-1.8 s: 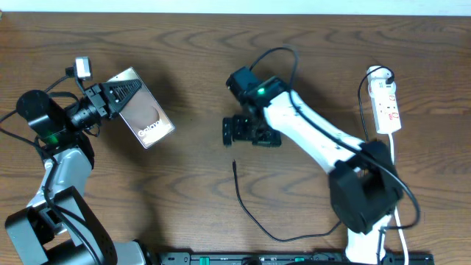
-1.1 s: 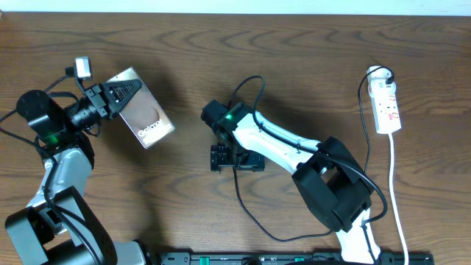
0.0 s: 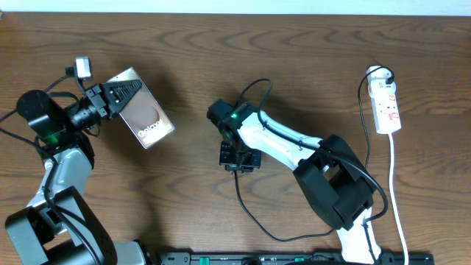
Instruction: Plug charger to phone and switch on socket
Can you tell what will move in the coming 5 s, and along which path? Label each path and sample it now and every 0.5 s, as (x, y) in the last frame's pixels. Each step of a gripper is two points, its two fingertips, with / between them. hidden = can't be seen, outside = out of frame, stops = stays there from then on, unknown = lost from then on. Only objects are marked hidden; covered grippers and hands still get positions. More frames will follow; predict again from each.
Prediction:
black charging cable: (329, 233) (329, 233) (329, 233) (330, 234) (330, 235) (327, 224) (323, 209) (317, 197) (310, 199) stops
robot's right gripper: (233, 171)/(240, 172) (234, 171)/(239, 172) (237, 171)/(237, 171) (241, 174)/(241, 174) (241, 177)/(241, 177) (226, 175)/(226, 175) (206, 123)/(206, 123) (191, 141)/(191, 141) (182, 149)/(182, 149) (177, 155)/(177, 155) (175, 156)/(175, 156)

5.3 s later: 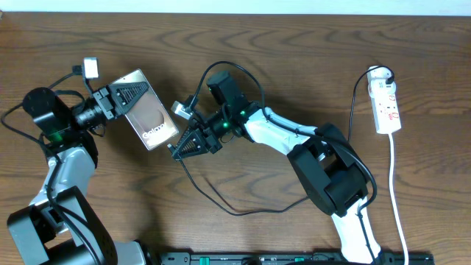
robot's right gripper: (174, 157)/(174, 157) (173, 157)/(173, 157) (173, 157)/(173, 157) (173, 157)/(173, 157) (173, 156)/(173, 156) (175, 154)/(175, 154) (174, 153)/(174, 153) (172, 151)/(172, 151) (169, 148)/(169, 148) (169, 148)/(169, 147) (170, 146)/(168, 135)

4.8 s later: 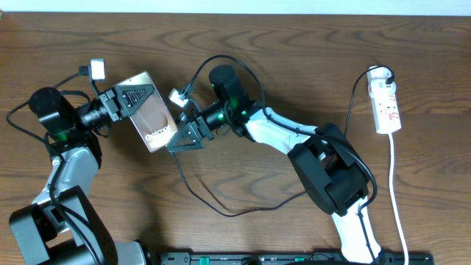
Galaxy smartphone: (149, 112) (141, 111) (135, 117) (133, 136) (135, 149) (138, 152) (140, 154) (142, 156) (148, 153) (152, 150) (152, 149)
black charging cable: (303, 193) (303, 190) (304, 189) (307, 193) (310, 196) (311, 196) (313, 198) (314, 199) (317, 200) stops
robot's left gripper: (151, 89)/(152, 89) (145, 88)/(145, 88) (126, 98)/(126, 97) (127, 125)/(127, 124) (128, 138)/(128, 137) (128, 139)/(130, 135) (129, 143)/(133, 130) (129, 149)/(133, 133) (130, 152)/(134, 134) (132, 155)/(135, 136) (129, 164)/(135, 145)
robot's right gripper: (169, 148)/(166, 137) (184, 127)/(183, 119) (217, 100)/(230, 108) (242, 91)/(271, 93) (249, 84)/(280, 86) stops

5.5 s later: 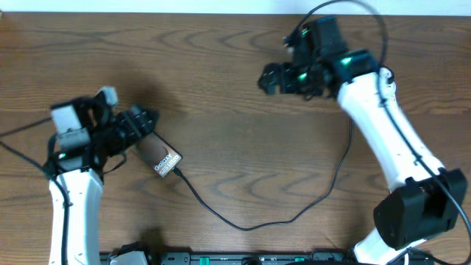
robot's left gripper: (139, 123)/(159, 111) (156, 97)/(183, 91) (154, 101)/(181, 94) (154, 104)/(182, 97) stops
robot's right gripper: (264, 81)/(297, 83) (404, 48)/(435, 65) (402, 79)/(419, 96) (381, 82)/(401, 90) (380, 83)/(402, 91) (370, 86)/(392, 95) (370, 87)/(391, 97) (370, 87)/(391, 99) (368, 86)/(389, 98) (369, 85)/(392, 100) (401, 78)/(431, 97)

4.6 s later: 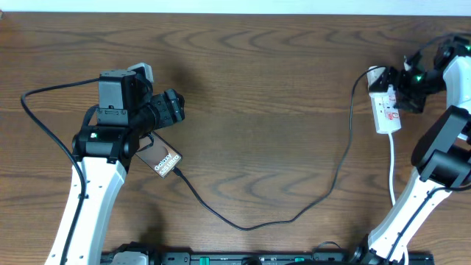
robot's left gripper: (156, 106)/(183, 99) (156, 108)/(183, 100) (156, 108)/(183, 100) (156, 108)/(183, 100) (148, 97)/(177, 93) (138, 135)/(170, 138) (127, 152)/(158, 150) stops
robot's right gripper: (371, 90)/(395, 106) (410, 73)/(442, 93) (425, 65)/(462, 87) (425, 65)/(462, 87) (425, 65)/(462, 87) (425, 66)/(462, 88) (425, 66)/(462, 88) (425, 66)/(462, 88) (425, 66)/(462, 88) (425, 66)/(462, 88) (377, 53)/(416, 61)

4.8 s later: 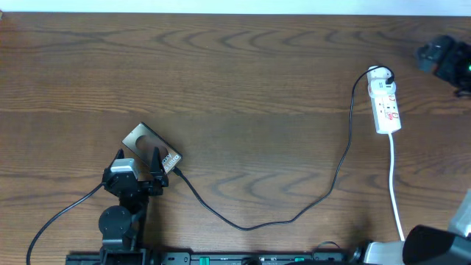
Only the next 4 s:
robot's right gripper: (418, 51)/(456, 69) (351, 85)/(392, 86) (339, 147)/(376, 147) (345, 150)/(384, 150) stops

